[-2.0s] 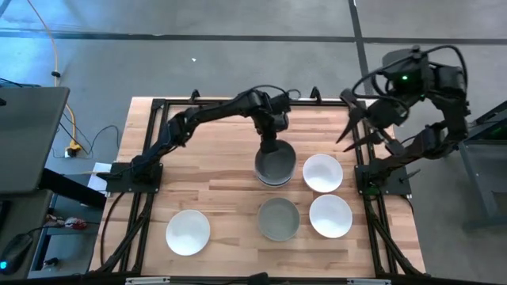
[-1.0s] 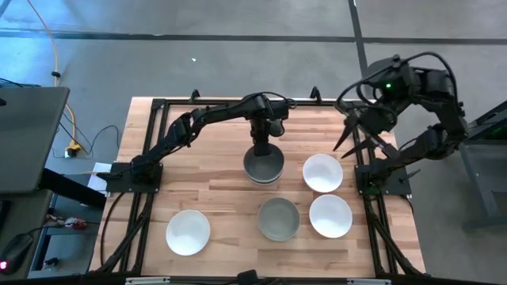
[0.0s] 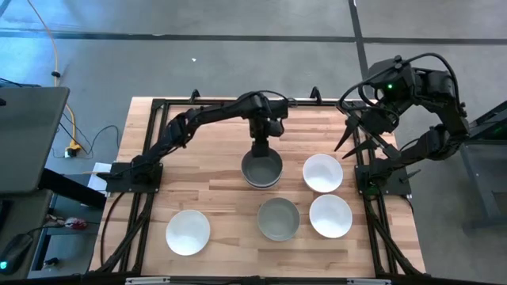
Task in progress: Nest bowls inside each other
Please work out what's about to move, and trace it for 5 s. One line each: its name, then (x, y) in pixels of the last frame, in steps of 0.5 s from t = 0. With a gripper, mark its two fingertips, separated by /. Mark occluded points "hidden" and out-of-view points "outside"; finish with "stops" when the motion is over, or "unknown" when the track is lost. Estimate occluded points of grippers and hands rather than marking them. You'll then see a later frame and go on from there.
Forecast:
robot's left gripper: (262, 143)/(262, 149) (248, 117)/(247, 127) (215, 101)/(215, 112) (218, 110)/(217, 121) (224, 108)/(223, 119) (223, 109)/(222, 119) stops
robot's right gripper: (341, 158)/(335, 151) (327, 145)/(324, 139) (323, 139)/(324, 133) (334, 152)/(336, 147) (327, 154)/(328, 149) (322, 154)/(322, 149) (320, 157)/(320, 152) (319, 157)/(319, 153) stops

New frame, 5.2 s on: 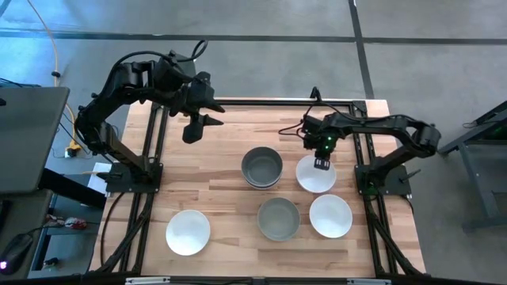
white bowl: (316, 173) (317, 172) (318, 169) (309, 152) (288, 151) (275, 153) (265, 156) (261, 161) (262, 163) stops
robot's left gripper: (224, 113)/(223, 123) (224, 113)/(223, 123) (224, 113)/(223, 123) (224, 113)/(222, 123) (214, 116)/(212, 126) (178, 98)/(178, 109) (147, 98)/(147, 110) (154, 107)/(155, 119) (143, 109)/(144, 121) (144, 112)/(144, 124) (145, 113)/(144, 125)
robot's right gripper: (318, 159)/(319, 157) (321, 157)/(321, 157) (319, 152)/(319, 152) (311, 133)/(311, 133) (292, 132)/(292, 132) (278, 140)/(278, 140) (269, 139)/(269, 139) (267, 144)/(267, 144) (268, 148)/(268, 148) stops

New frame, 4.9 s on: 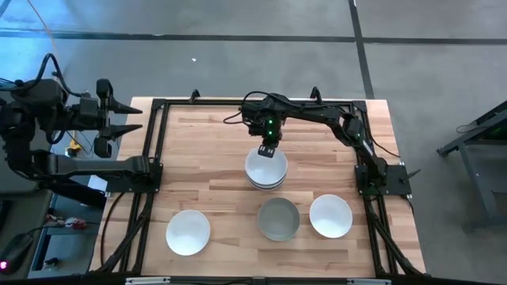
white bowl: (188, 233) (188, 233) (188, 233) (188, 233) (188, 233) (188, 233) (188, 233) (188, 233) (188, 232) (192, 224) (206, 200)
robot's left gripper: (144, 112)/(144, 124) (145, 113)/(144, 125) (158, 120)/(158, 132) (181, 147)/(180, 156) (180, 171)/(179, 179) (189, 187)/(187, 195) (192, 204)/(191, 213) (191, 208)/(190, 217) (191, 207)/(191, 213) (193, 206)/(193, 206) (206, 183)/(206, 183)
robot's right gripper: (271, 149)/(271, 149) (270, 152)/(271, 150) (263, 148)/(265, 142) (272, 136)/(273, 129) (273, 122)/(271, 114) (275, 108)/(273, 99) (277, 103)/(275, 95) (278, 102)/(276, 93) (282, 100)/(280, 91) (283, 100)/(280, 91) (288, 95)/(287, 86)

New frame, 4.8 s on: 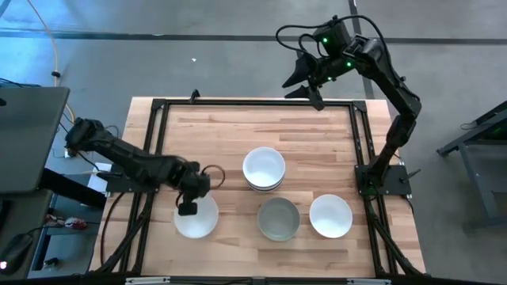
white bowl: (196, 215) (220, 176) (254, 149) (260, 154) (264, 158) (263, 161) (262, 163) (260, 166) (259, 166) (259, 164) (258, 161)
robot's left gripper: (199, 195)/(199, 195) (221, 153)/(221, 153) (251, 129)/(251, 129) (263, 137)/(263, 137) (264, 140)/(264, 140) (263, 142)/(263, 142) (263, 147)/(263, 147) (260, 151)/(260, 151) (257, 148)/(257, 148) (258, 141)/(258, 141) (257, 141)/(257, 141)
robot's right gripper: (285, 97)/(283, 88) (294, 85)/(293, 77) (301, 73)/(302, 66) (304, 71)/(305, 64) (304, 71)/(305, 64) (304, 71)/(305, 64) (304, 71)/(305, 64) (303, 72)/(304, 64) (299, 77)/(300, 70) stops

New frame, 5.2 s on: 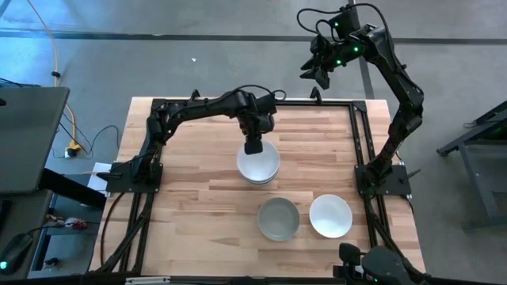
robot's left gripper: (258, 141)/(258, 142) (261, 137)/(261, 144) (259, 130)/(259, 137) (251, 115)/(250, 123) (225, 107)/(224, 116) (215, 105)/(213, 115) (211, 105)/(208, 114) (214, 101)/(211, 110) stops
robot's right gripper: (300, 77)/(301, 70) (301, 78)/(301, 71) (311, 95)/(312, 90) (314, 116)/(316, 113) (310, 122)/(310, 116) (315, 130)/(316, 123) (326, 151)/(328, 143) (335, 180)/(337, 172) (332, 191)/(334, 183) (327, 195)/(328, 188) (327, 199)/(328, 191)

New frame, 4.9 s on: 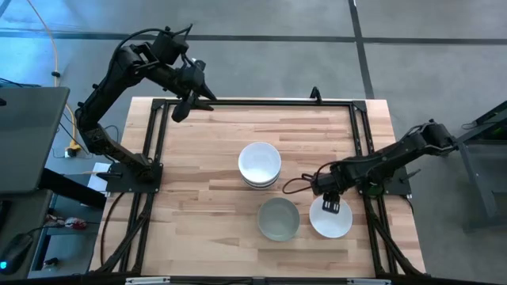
white bowl: (330, 216) (328, 215) (327, 215) (327, 216) (321, 204) (304, 184) (284, 164) (273, 156) (268, 155) (263, 156) (261, 158)
robot's left gripper: (216, 101)/(213, 110) (216, 101)/(213, 110) (216, 101)/(213, 110) (216, 101)/(213, 110) (216, 101)/(213, 110) (215, 108)/(213, 116) (207, 104)/(205, 112) (191, 91)/(191, 99) (185, 85)/(187, 93) stops
robot's right gripper: (327, 199)/(328, 191) (327, 197)/(328, 193) (326, 196)/(326, 196) (328, 199)/(328, 199) (321, 185)/(321, 185) (313, 163)/(313, 163) (285, 140)/(285, 140) (272, 136)/(272, 136) (265, 133)/(265, 133) (263, 136)/(263, 136) (259, 138)/(259, 138)

